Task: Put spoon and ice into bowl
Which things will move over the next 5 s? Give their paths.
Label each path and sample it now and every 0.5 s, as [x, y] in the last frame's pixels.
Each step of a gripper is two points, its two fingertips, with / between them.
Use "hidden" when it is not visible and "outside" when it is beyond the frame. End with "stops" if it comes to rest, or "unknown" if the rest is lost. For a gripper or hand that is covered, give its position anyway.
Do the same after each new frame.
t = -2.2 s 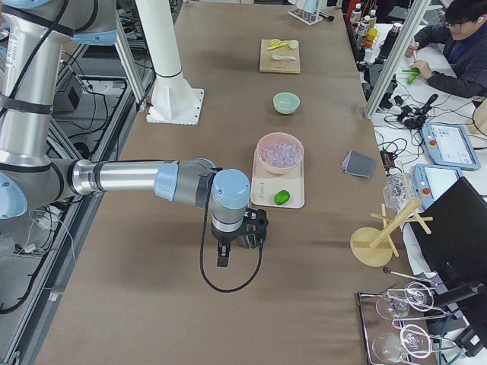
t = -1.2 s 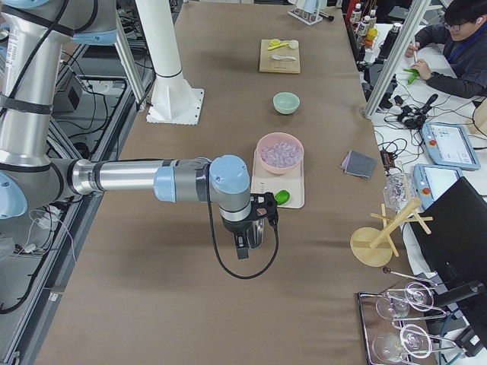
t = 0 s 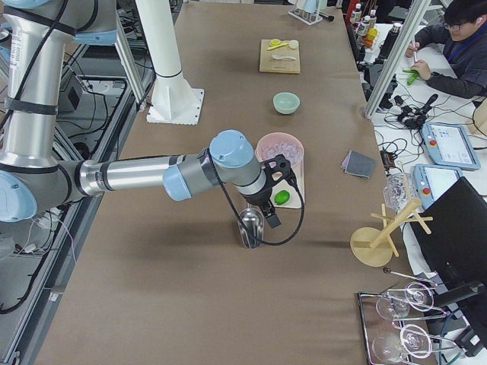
robot's left gripper: outside outside [288, 5]/[283, 10] [289, 24]/[288, 30] [289, 35]/[289, 42] [286, 47]/[287, 52] [286, 51]/[287, 55] stops
robot's right gripper: [265, 197]/[277, 221] [276, 173]/[286, 196] [283, 146]/[289, 166] [284, 132]/[285, 149] [284, 127]/[283, 143] stops

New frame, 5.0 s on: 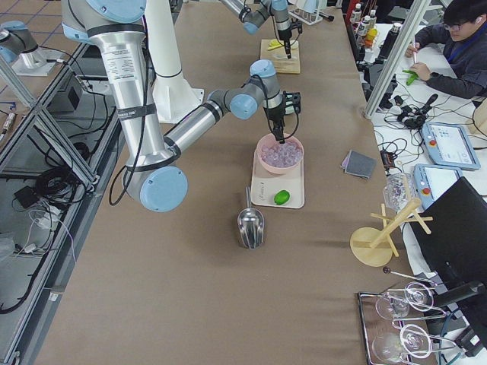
white spoon: [283, 58] [286, 63] [289, 72] [290, 87] [290, 94] [291, 98] stops
robot's left gripper: [288, 54]/[288, 56] [293, 53]/[294, 54] [293, 70]/[294, 70] [295, 83]/[296, 84] [291, 89]/[293, 90] [285, 81]/[290, 84] [285, 52]/[284, 59] [285, 43]/[283, 51] stops
robot's right gripper: [283, 127]/[283, 143] [283, 128]/[282, 144] [282, 129]/[281, 144] [281, 129]/[280, 144] [280, 129]/[280, 144] [280, 130]/[279, 145] [281, 139]/[279, 152] [281, 145]/[280, 156] [278, 149]/[278, 154] [276, 152]/[277, 157] [275, 152]/[276, 157]

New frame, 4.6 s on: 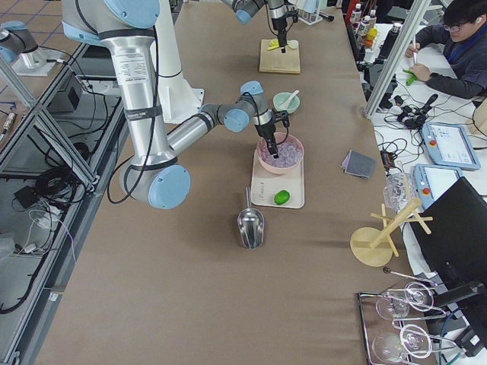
clear ice cube: [275, 157] [275, 157] [275, 154] [275, 151] [280, 133] [284, 115] [284, 103] [282, 99] [282, 102] [282, 104] [282, 106]
robot's left gripper: [285, 43]/[283, 50] [285, 44]/[283, 51] [285, 43]/[283, 50] [288, 37]/[286, 44] [297, 10]/[293, 18] outside outside outside outside outside outside
robot's right gripper: [276, 152]/[276, 158] [275, 153]/[276, 157] [275, 154]/[275, 158] [276, 147]/[276, 150] [282, 126]/[282, 130] [286, 109]/[286, 112] [284, 98]/[284, 102] [282, 96]/[281, 99] [279, 98]/[279, 101] [279, 92]/[278, 102] [287, 92]/[286, 104]

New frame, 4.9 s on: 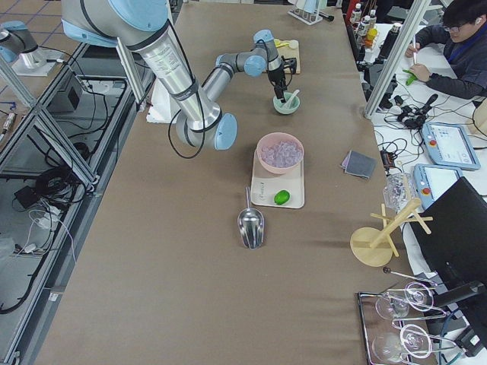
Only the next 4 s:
robot's right gripper: [285, 91]/[284, 102] [298, 102]/[299, 116] [301, 144]/[308, 161] [279, 196]/[287, 218] [238, 233]/[240, 260] [231, 238]/[231, 265] stops

